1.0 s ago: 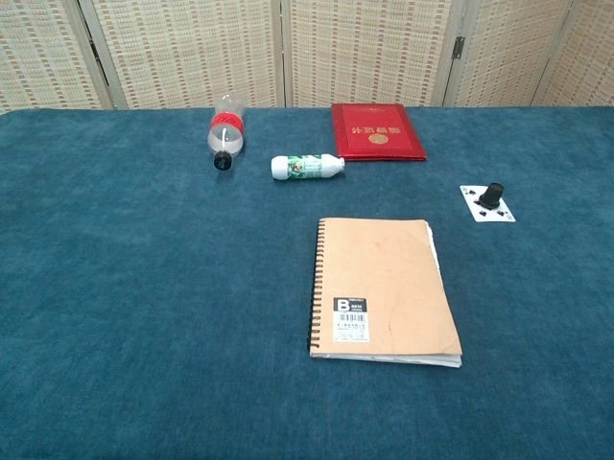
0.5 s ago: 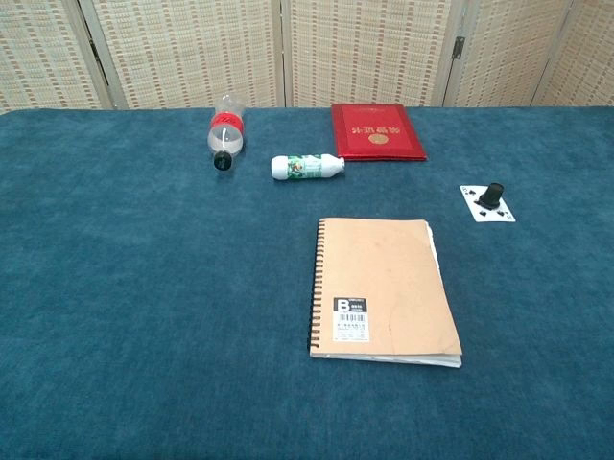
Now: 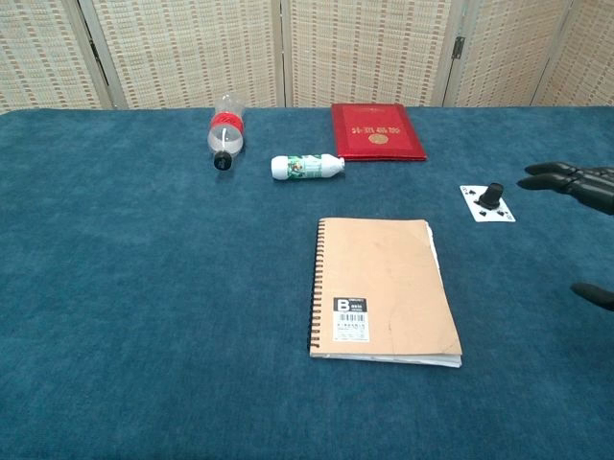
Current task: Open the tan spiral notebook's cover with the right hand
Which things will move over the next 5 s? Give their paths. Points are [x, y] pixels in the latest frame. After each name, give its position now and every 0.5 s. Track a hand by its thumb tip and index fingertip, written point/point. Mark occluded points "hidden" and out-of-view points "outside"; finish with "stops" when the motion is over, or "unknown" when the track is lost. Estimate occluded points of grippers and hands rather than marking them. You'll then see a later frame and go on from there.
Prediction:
tan spiral notebook: [381, 291] [381, 291] [381, 291] [381, 291] [381, 291] [381, 289] [381, 284] [367, 273] [315, 285] [315, 283] [315, 279]
right robot hand: [573, 287]/[518, 183] [508, 287]/[463, 195] [471, 297]/[430, 209] [455, 299]/[416, 212] [447, 298]/[409, 213] [440, 297]/[400, 210] [418, 274]/[373, 188] [346, 223]/[300, 136] [247, 236]/[214, 154] [250, 242]/[218, 163] [416, 191]/[382, 95]

